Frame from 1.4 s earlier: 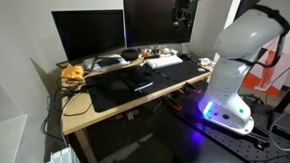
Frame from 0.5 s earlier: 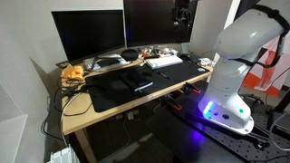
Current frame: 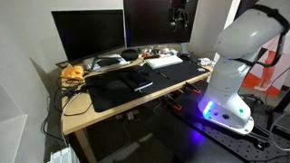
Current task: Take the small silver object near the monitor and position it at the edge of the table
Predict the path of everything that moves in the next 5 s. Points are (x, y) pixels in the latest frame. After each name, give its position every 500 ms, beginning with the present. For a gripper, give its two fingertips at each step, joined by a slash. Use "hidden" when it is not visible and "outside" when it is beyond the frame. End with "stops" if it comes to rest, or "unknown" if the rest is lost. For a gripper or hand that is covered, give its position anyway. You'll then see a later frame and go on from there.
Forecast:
gripper: (183, 32)/(174, 31) (172, 34)/(163, 33) (164, 36)/(155, 36) (161, 36)/(153, 37) (160, 37)/(152, 37) (153, 41)/(145, 43) (147, 46)/(140, 47) (143, 48)/(136, 50) (142, 48)/(134, 50) (141, 52)/(134, 54) (138, 55)/(131, 57)

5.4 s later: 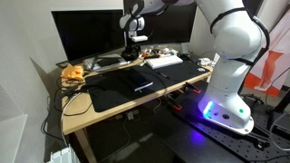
small silver object: (133, 62) (133, 62) (133, 62) (133, 62) (133, 62) (133, 61) (132, 60) (133, 56) (136, 55) (141, 56) (145, 56)
gripper: (138, 56)/(130, 59) (138, 58)/(131, 60) (137, 59)/(130, 61) (137, 60)/(130, 62) (135, 62)/(132, 63) (133, 62)/(133, 63) (133, 60)/(132, 61) (133, 55)/(133, 55) (137, 54)/(136, 54) (143, 55)/(142, 55) (147, 55)/(147, 55)

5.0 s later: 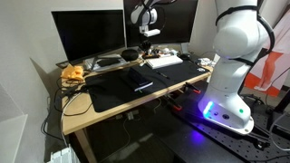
small silver object: (145, 56) (145, 57) (145, 58) (146, 62) (150, 65) (153, 68) (154, 69) (154, 70) (155, 74) (157, 77) (157, 78)
gripper: (147, 55)/(147, 55) (147, 55)/(147, 55) (147, 57)/(147, 57) (149, 61)/(148, 61) (152, 63)/(151, 63) (156, 66)/(156, 66) (156, 66)/(156, 66) (156, 68)/(156, 68) (159, 73)/(158, 73) (160, 78)/(160, 78) (160, 77)/(159, 78)

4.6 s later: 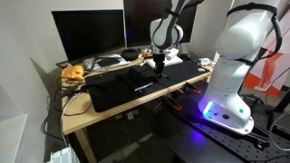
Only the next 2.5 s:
gripper: (160, 78)/(159, 78) (160, 77)/(159, 78) (161, 73)/(157, 78) (160, 68)/(155, 73) (161, 61)/(154, 65) (162, 56)/(155, 60)

